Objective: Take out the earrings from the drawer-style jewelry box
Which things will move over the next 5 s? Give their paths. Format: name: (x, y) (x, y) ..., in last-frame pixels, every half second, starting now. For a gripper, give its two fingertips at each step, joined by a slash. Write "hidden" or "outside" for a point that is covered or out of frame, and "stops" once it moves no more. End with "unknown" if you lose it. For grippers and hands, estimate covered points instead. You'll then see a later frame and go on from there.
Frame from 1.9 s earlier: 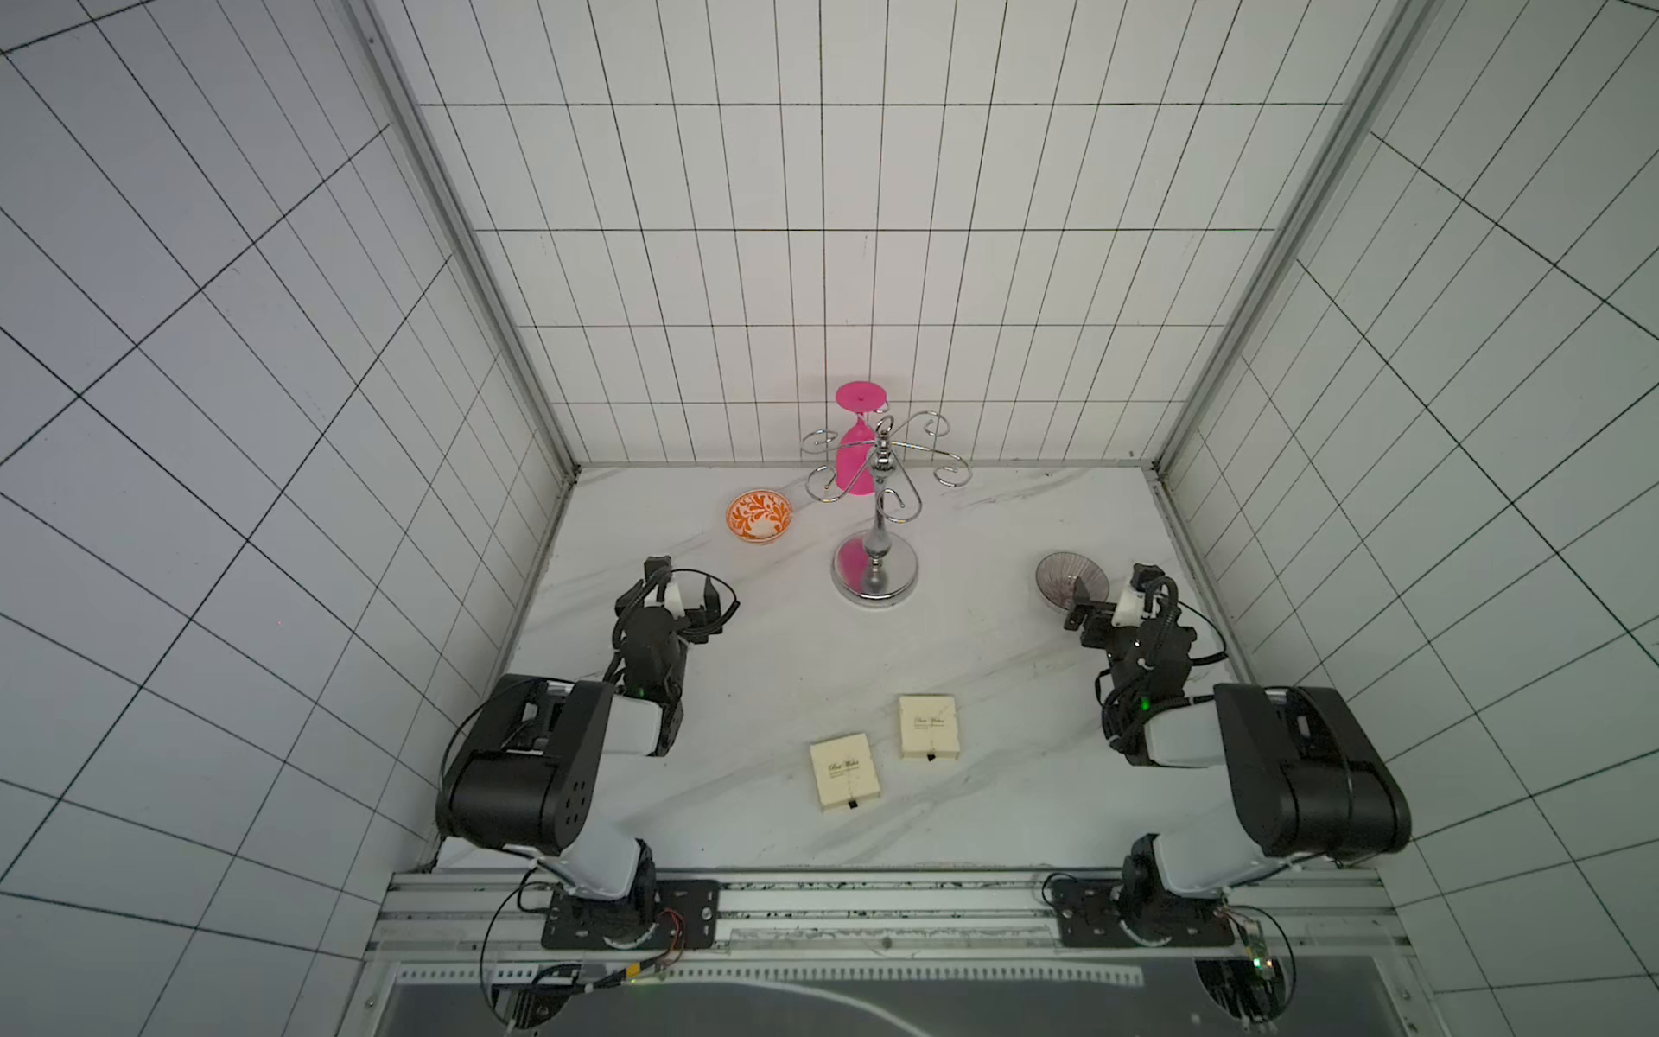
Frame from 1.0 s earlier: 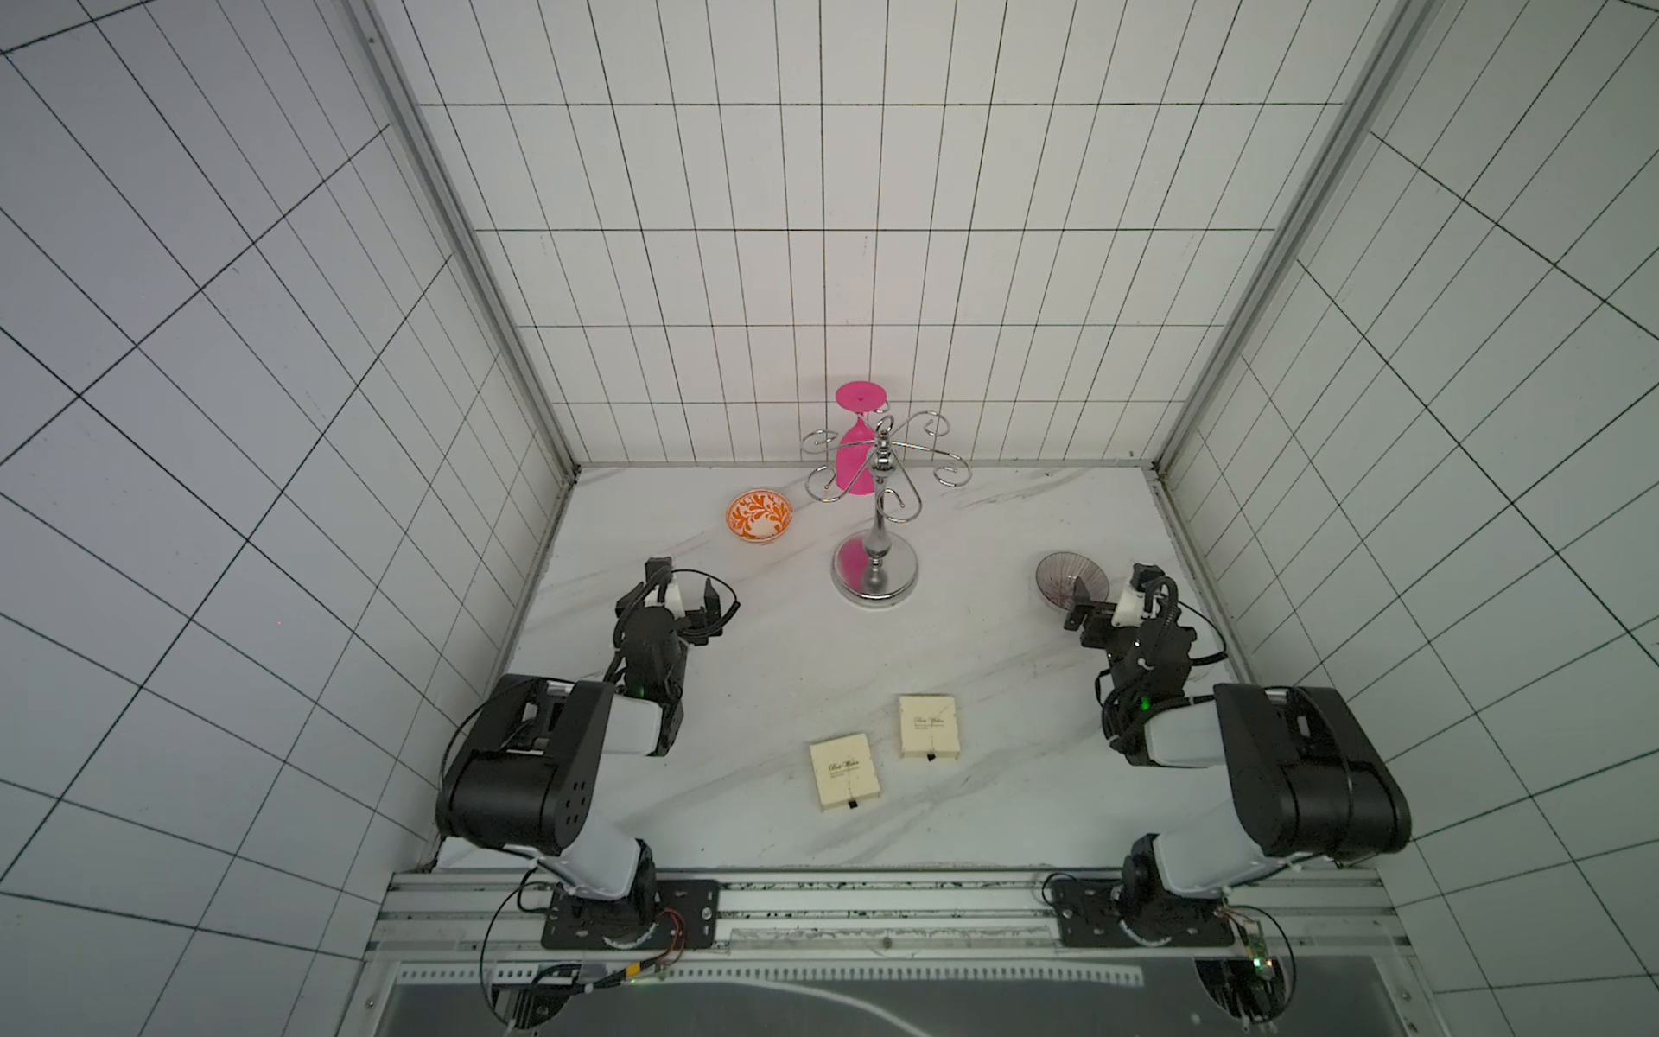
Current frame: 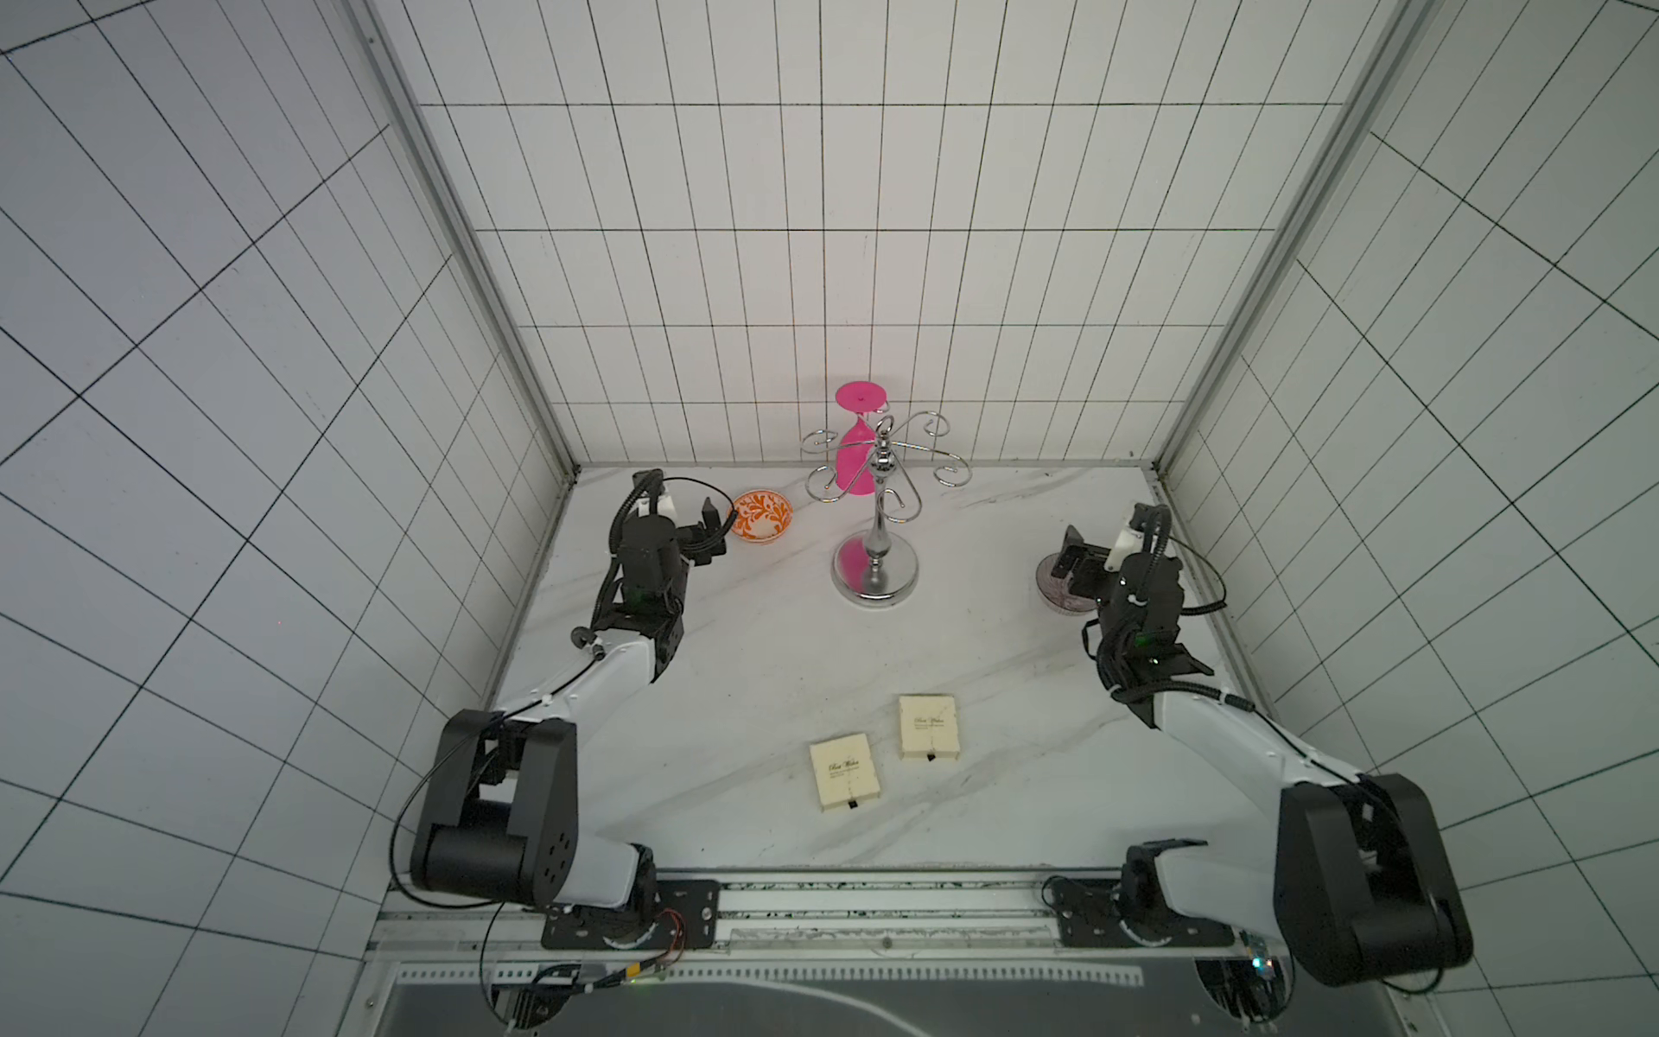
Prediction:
left gripper: (661, 498)/(710, 500) (838, 626)/(870, 632) (915, 712)/(939, 733) (923, 750)/(941, 780) (921, 739)/(938, 767) (920, 728)/(936, 754) (923, 738)/(934, 768) (931, 716)/(946, 745) (933, 710)/(952, 740) (933, 710)/(957, 741) (923, 697)/(946, 723)
right gripper: (1068, 529)/(1117, 531) (1038, 587)/(1077, 582) (1063, 603)/(1089, 576) (1052, 610)/(1077, 579) (1048, 613)/(1073, 581) (1045, 617)/(1068, 583) (1040, 622)/(1063, 586) stops

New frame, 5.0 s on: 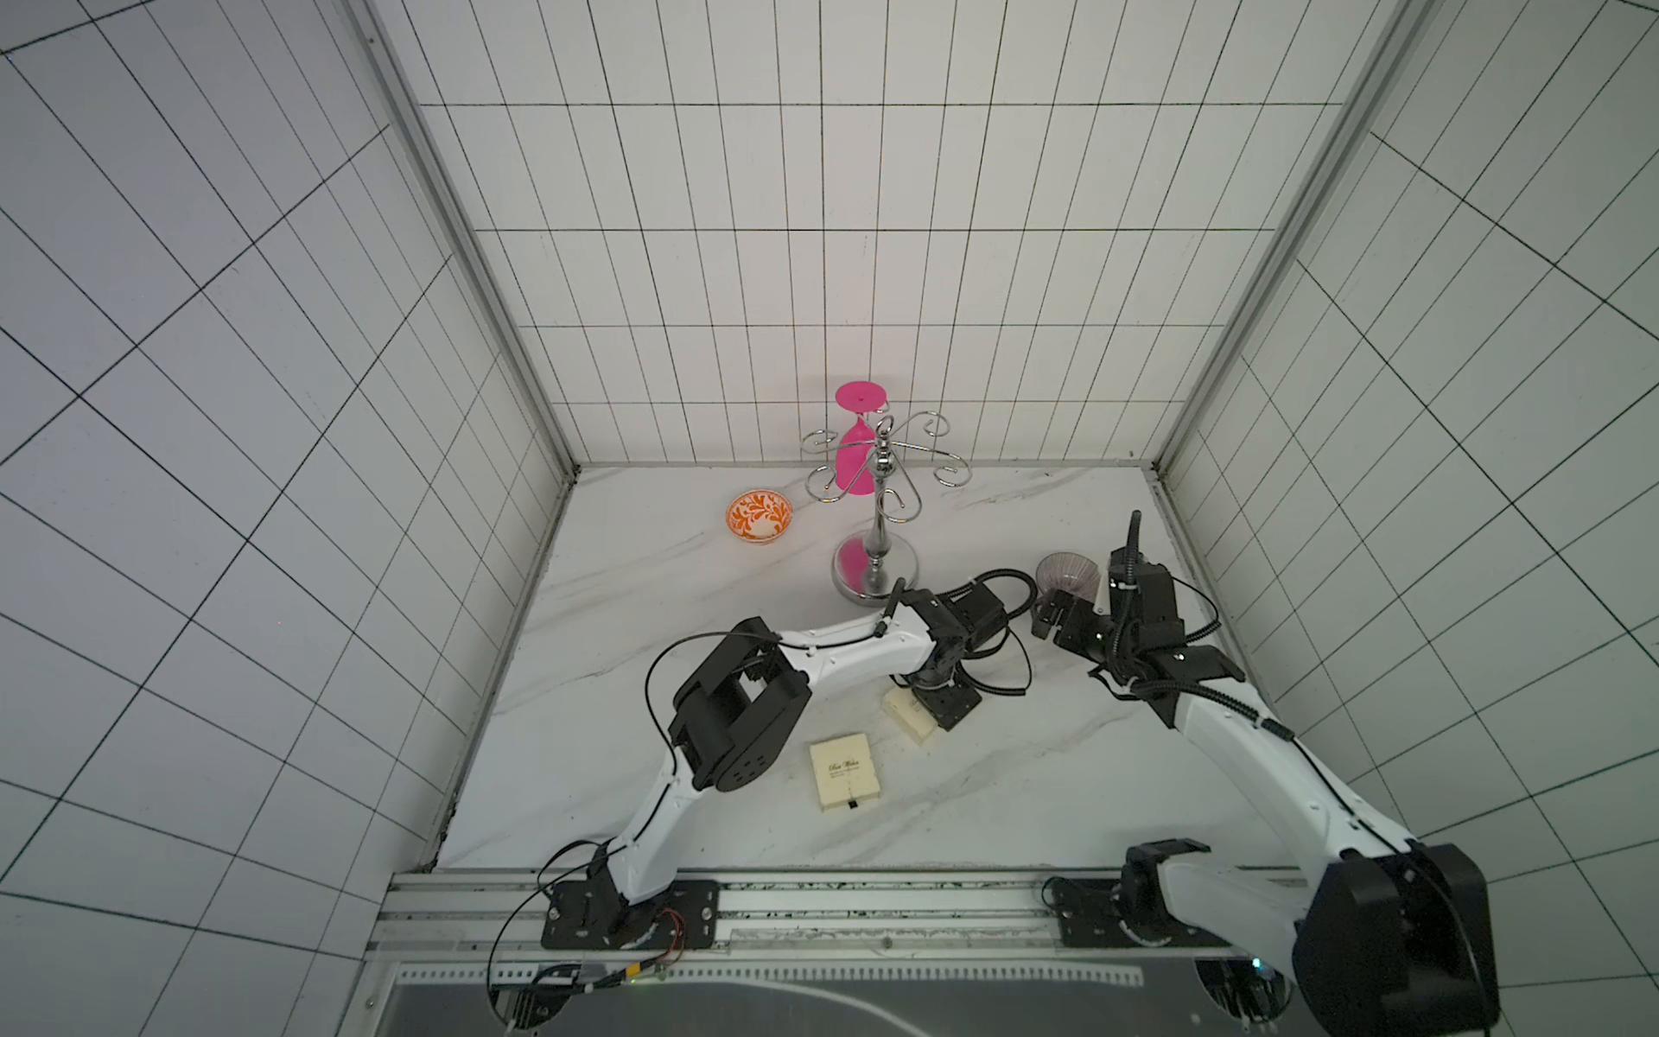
cream drawer-style jewelry box: (918, 705) (892, 664) stops
chrome wine glass rack: (879, 511) (879, 511) (871, 510) (843, 508) stops
left gripper: (923, 697)/(946, 723) (879, 646)/(923, 664) (877, 643)/(925, 659) (859, 643)/(906, 652) (853, 647)/(898, 659) (851, 658)/(893, 676) stops
right gripper: (1032, 630)/(1052, 594) (1013, 635)/(1021, 604) (982, 654)/(977, 632) (969, 666)/(964, 648) (959, 671)/(953, 657) (944, 680)/(941, 669) (925, 674)/(923, 666) (923, 674)/(923, 666) (925, 674)/(923, 666) (925, 674)/(925, 666) (930, 652)/(928, 645)

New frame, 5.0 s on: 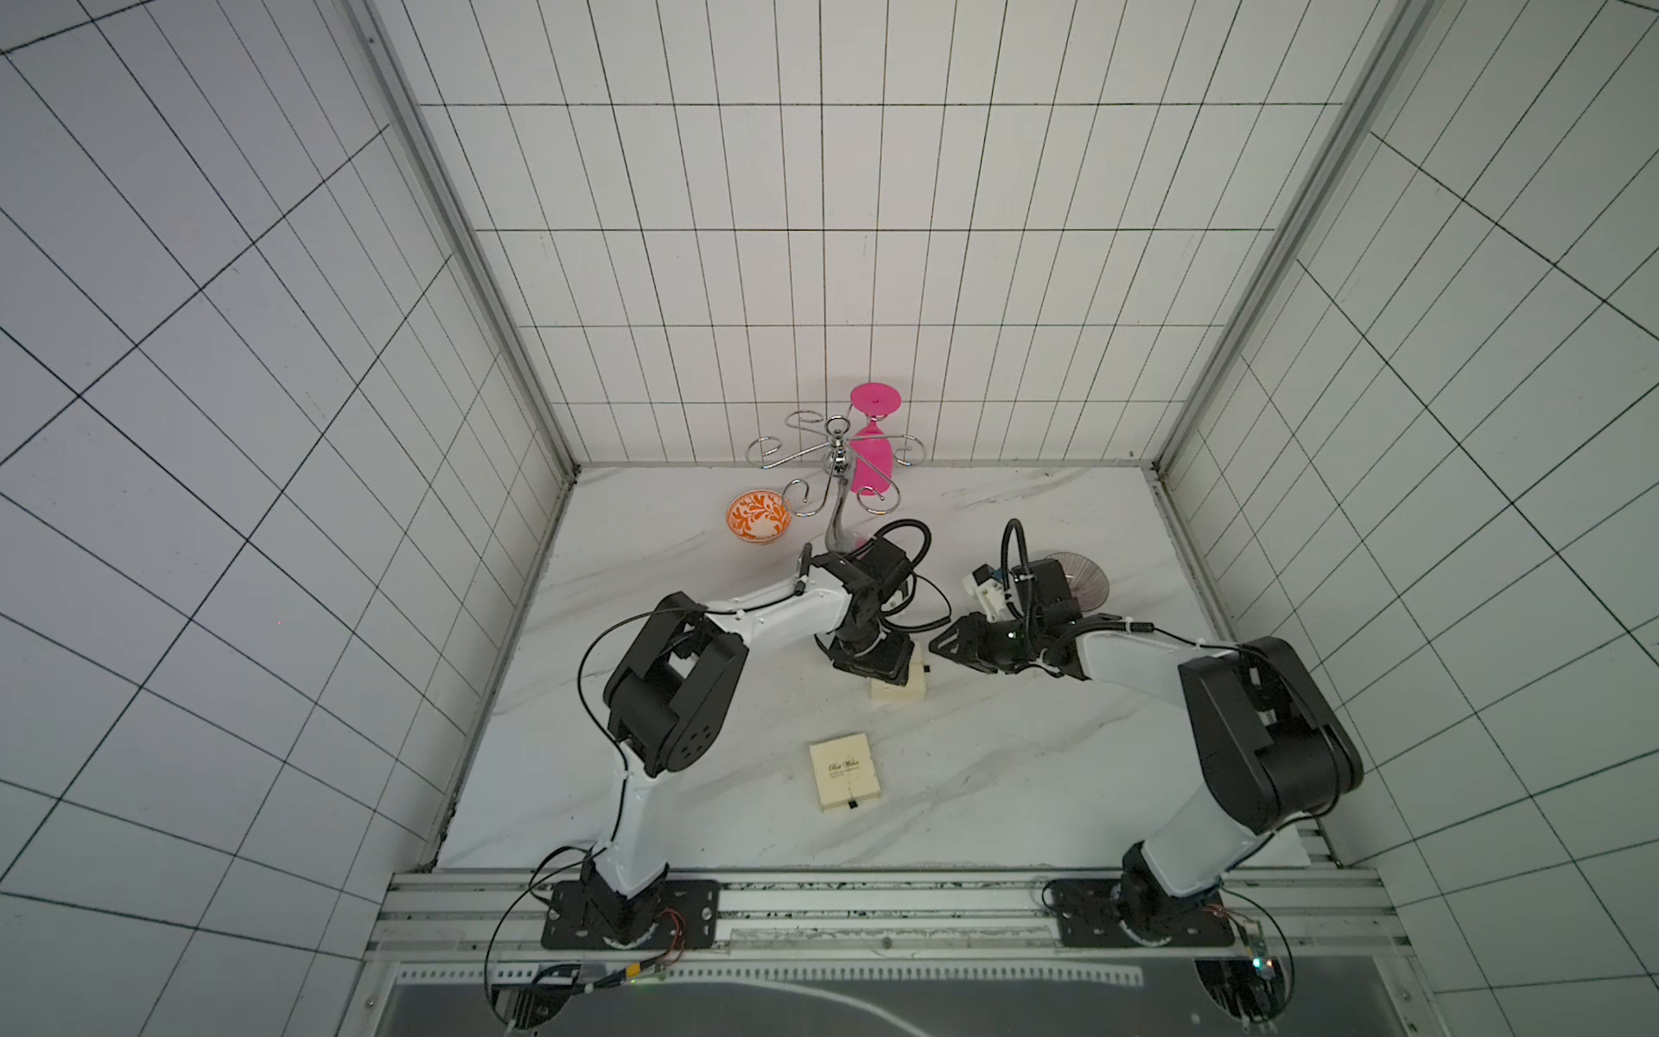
right gripper: (931, 651)/(928, 643) (938, 664)/(936, 656) (931, 671)/(928, 664) (928, 674)/(928, 666) (928, 674)/(928, 666) (928, 674)/(928, 666) (928, 670)/(928, 664) (930, 669)/(930, 664) (938, 669)/(938, 664) (951, 674)/(951, 669) (957, 674)/(957, 669)

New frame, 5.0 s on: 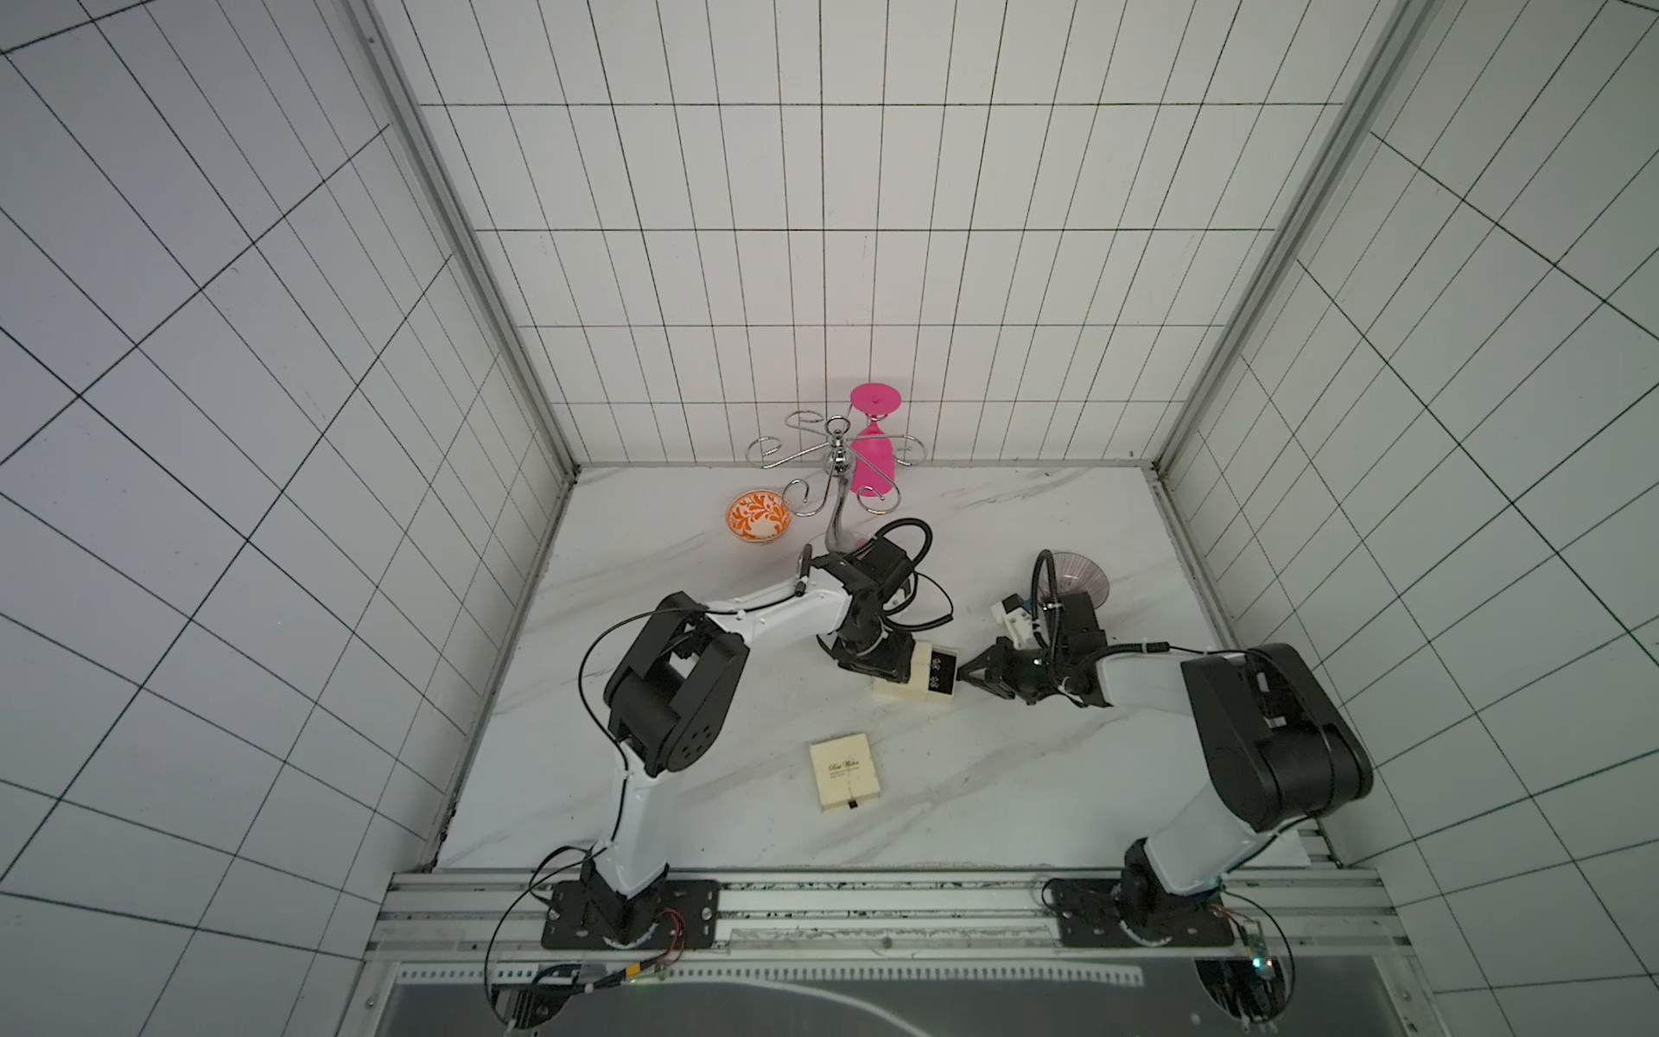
right gripper: (957, 674)/(957, 669) (962, 676)/(962, 671) (968, 677)/(968, 671) (980, 669)/(979, 662) (995, 658)/(993, 648) (954, 638)/(951, 627) (949, 653)/(946, 640) (946, 664)/(943, 653) stops

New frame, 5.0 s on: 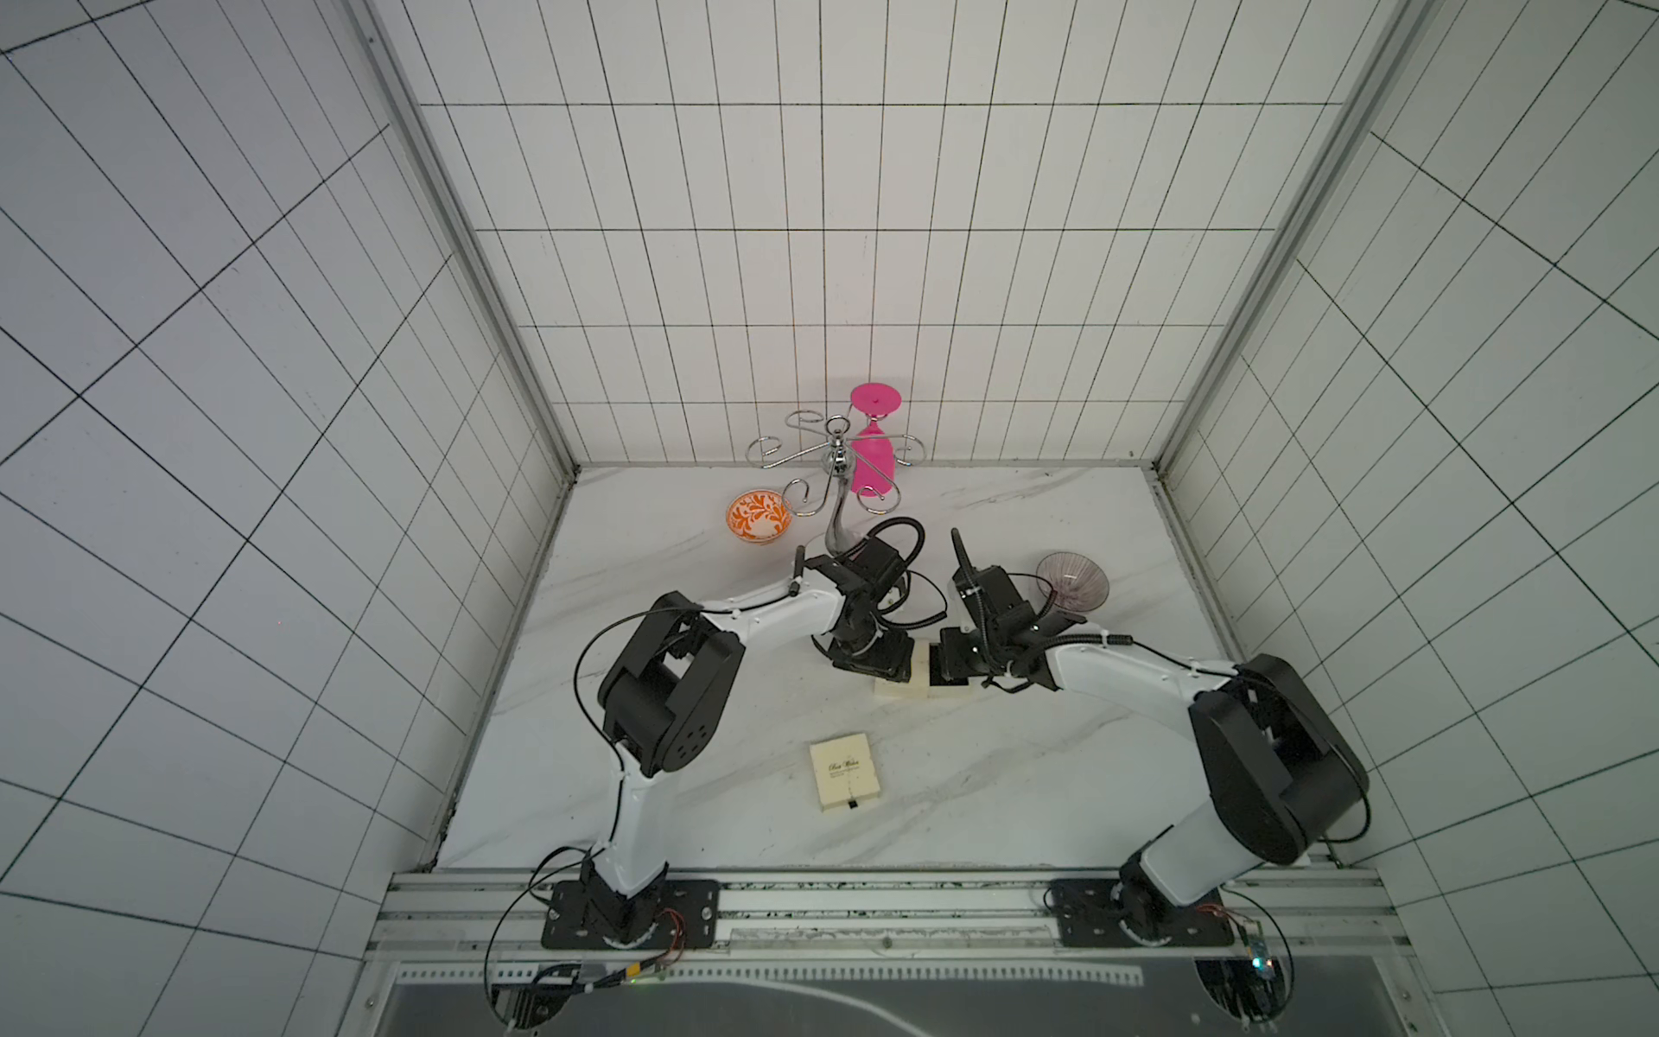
small silver earring: (941, 656) (943, 651) (987, 633) (998, 638) (998, 640) hidden hidden hidden hidden hidden hidden
right gripper: (941, 658)/(941, 653) (943, 653)/(943, 648) (987, 636)/(987, 631) (998, 639)/(998, 634) (995, 641)/(990, 628) (958, 655)/(953, 642) (949, 682)/(944, 669) stops

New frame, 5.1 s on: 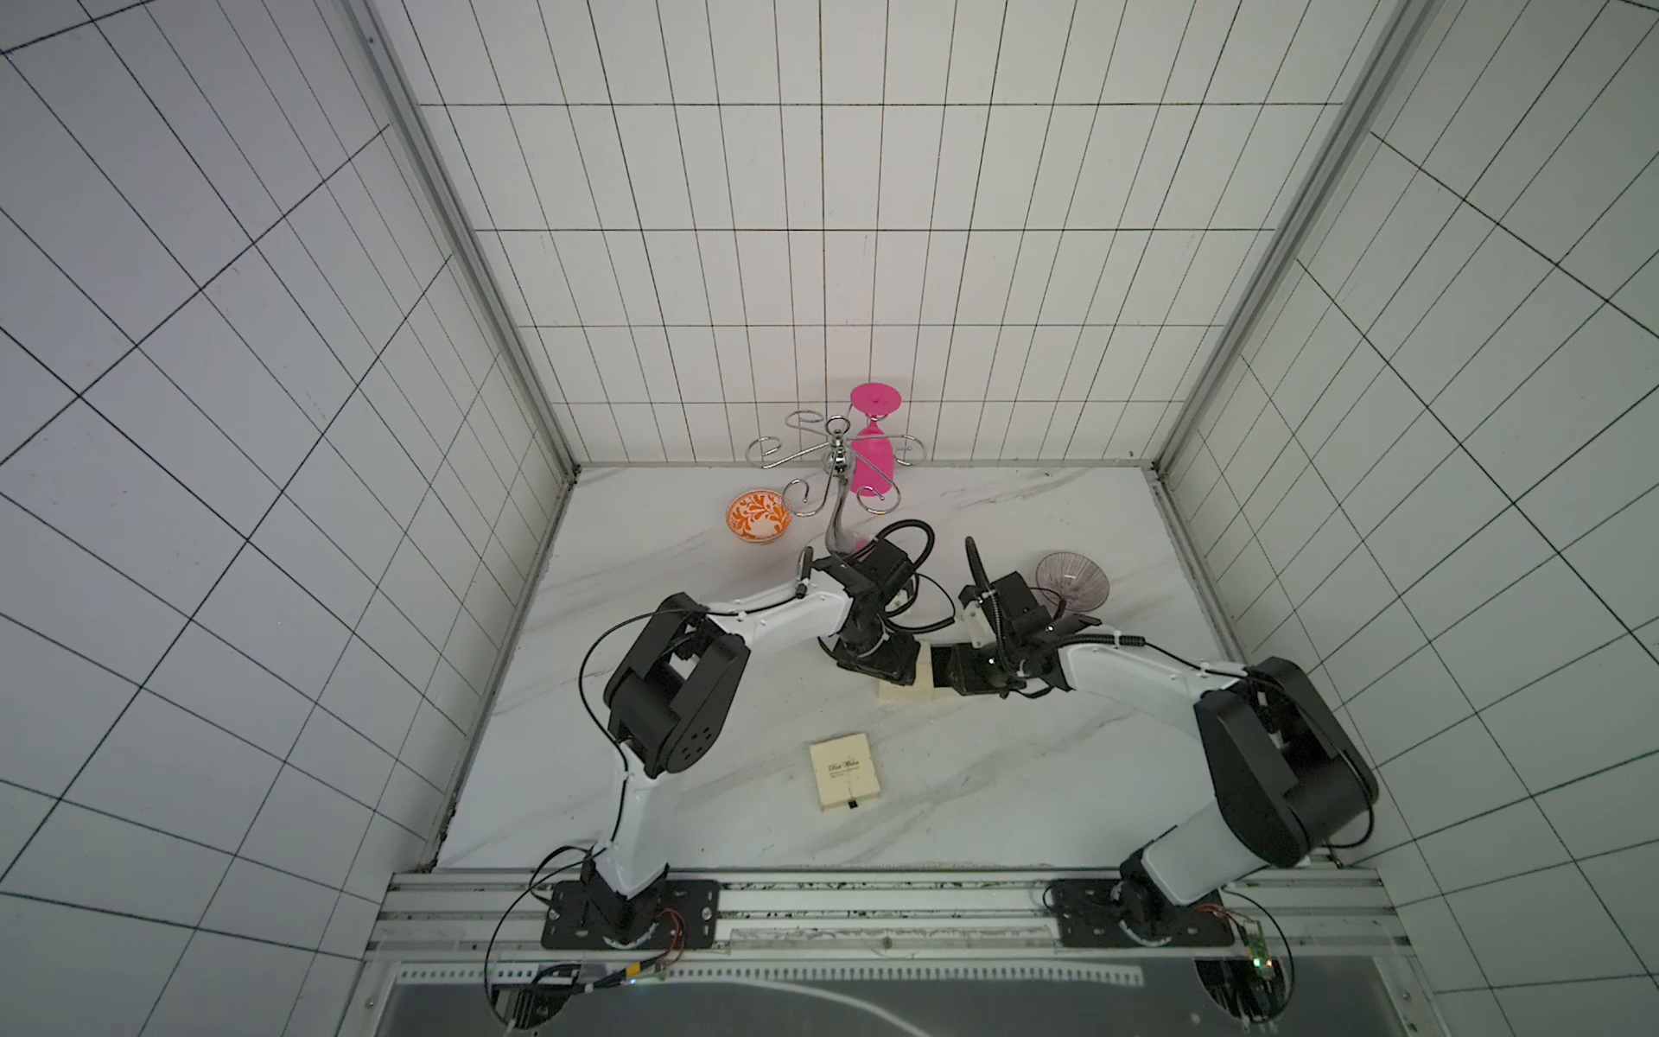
small silver earring: hidden hidden hidden (964, 664) (1009, 638) (1012, 643) (1015, 657) hidden hidden hidden hidden
right gripper: (951, 684)/(946, 674) (946, 681)/(943, 674) (948, 678)/(945, 673) (964, 667)/(962, 661) (1009, 638)/(1008, 633) (1011, 637)/(1008, 630) (1011, 634)/(1006, 623) (998, 664)/(995, 656) (982, 684)/(980, 677) (949, 690)/(946, 682) (946, 687)/(944, 679)

